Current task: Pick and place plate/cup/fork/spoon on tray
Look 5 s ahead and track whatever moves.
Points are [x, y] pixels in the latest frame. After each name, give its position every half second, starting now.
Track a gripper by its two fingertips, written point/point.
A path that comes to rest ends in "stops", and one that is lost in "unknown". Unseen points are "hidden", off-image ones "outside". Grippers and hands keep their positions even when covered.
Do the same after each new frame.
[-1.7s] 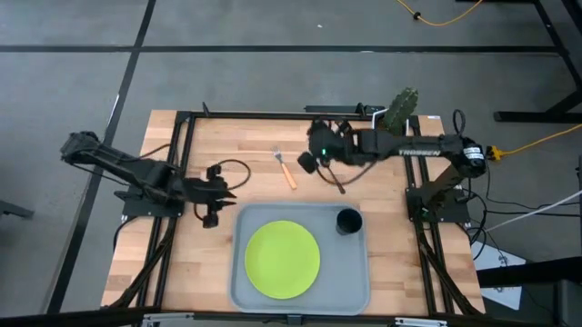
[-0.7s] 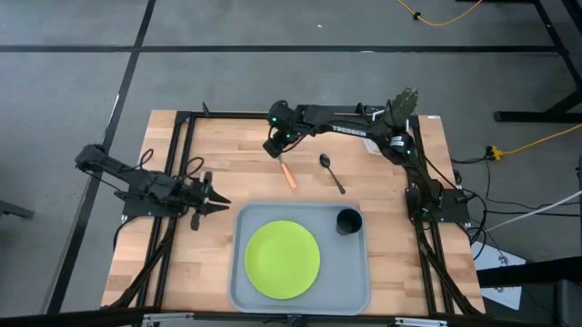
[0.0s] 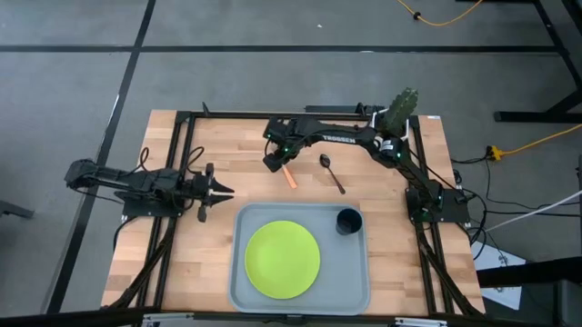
fork with orange handle: [285, 169] [285, 169] [285, 169] [289, 173] [293, 177] [293, 179] [292, 179] [291, 178] [290, 178] [290, 177] [292, 174]
robot's right gripper: [280, 160]/[282, 158] [281, 165]/[283, 163] [284, 169]/[286, 167] [288, 174]/[290, 173] [294, 181]/[296, 179] [290, 178]/[292, 176] stops

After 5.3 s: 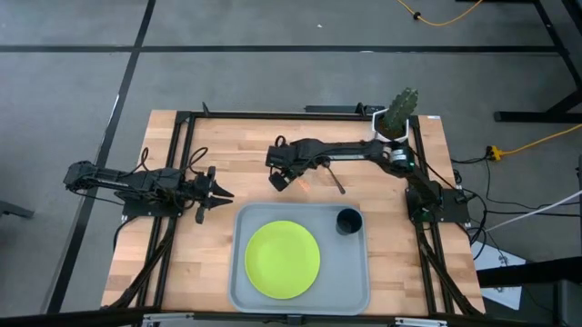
fork with orange handle: [294, 172] [295, 196] [321, 250] [332, 273] stops
robot's right gripper: [289, 173]/[290, 172] [296, 203]/[298, 201] [325, 258]/[327, 257] [328, 274]/[331, 275] [331, 275]/[335, 275] [330, 271]/[338, 272] [309, 248]/[316, 247] [299, 205]/[306, 201] [326, 181]/[333, 177] [330, 172]/[336, 169] [329, 178]/[334, 174]

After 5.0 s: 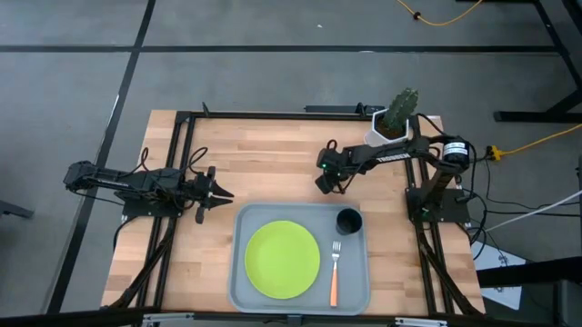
dark metal spoon: [332, 174] [332, 174] [329, 179] [326, 185] [323, 192] [329, 216] [338, 244] [346, 267] stops
robot's right gripper: [329, 178]/[334, 174] [331, 178]/[334, 176] [333, 177]/[333, 176] [323, 165]/[323, 165] [317, 183]/[317, 183] [327, 243]/[327, 243] [349, 275]/[349, 275] [343, 270]/[344, 270] stops

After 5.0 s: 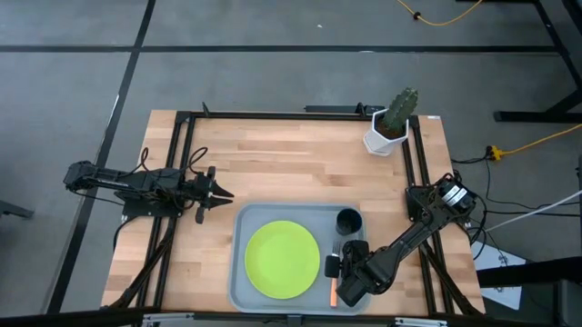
robot's right gripper: [344, 270]/[346, 270] [338, 271]/[340, 271] [336, 280]/[338, 280] [337, 284]/[340, 284] [337, 281]/[340, 281] [330, 284]/[333, 284] [329, 291]/[332, 291] [331, 291]/[334, 291] [328, 283]/[330, 282] [344, 304]/[347, 304] [349, 304]/[352, 304]

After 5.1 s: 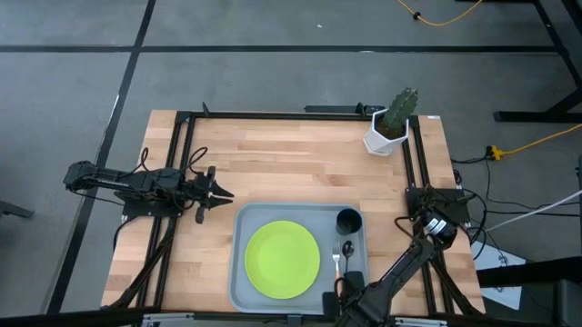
robot's right gripper: [348, 303]/[351, 303] [342, 299]/[345, 299] [341, 298]/[344, 298] [342, 287]/[345, 287] [342, 288]/[343, 288] [342, 291]/[343, 291] [343, 292]/[344, 292] [341, 288]/[341, 288] [319, 267]/[320, 267] [276, 264]/[276, 263] [283, 245]/[283, 245]

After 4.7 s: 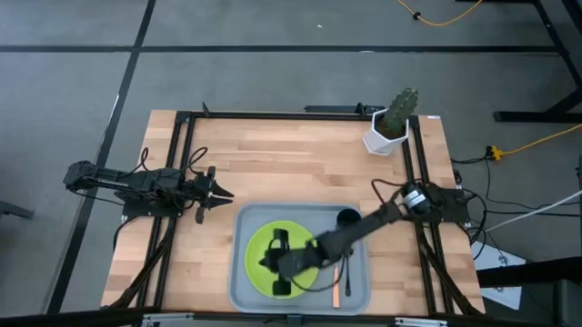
robot's right gripper: [260, 266]/[260, 265] [302, 238]/[302, 238] [332, 217]/[332, 216] [335, 223]/[335, 222] [331, 221]/[330, 221] [359, 214]/[359, 214] [368, 224]/[368, 224] [356, 223]/[356, 222] [353, 220]/[353, 219] [356, 208]/[356, 207] [360, 196]/[360, 195]

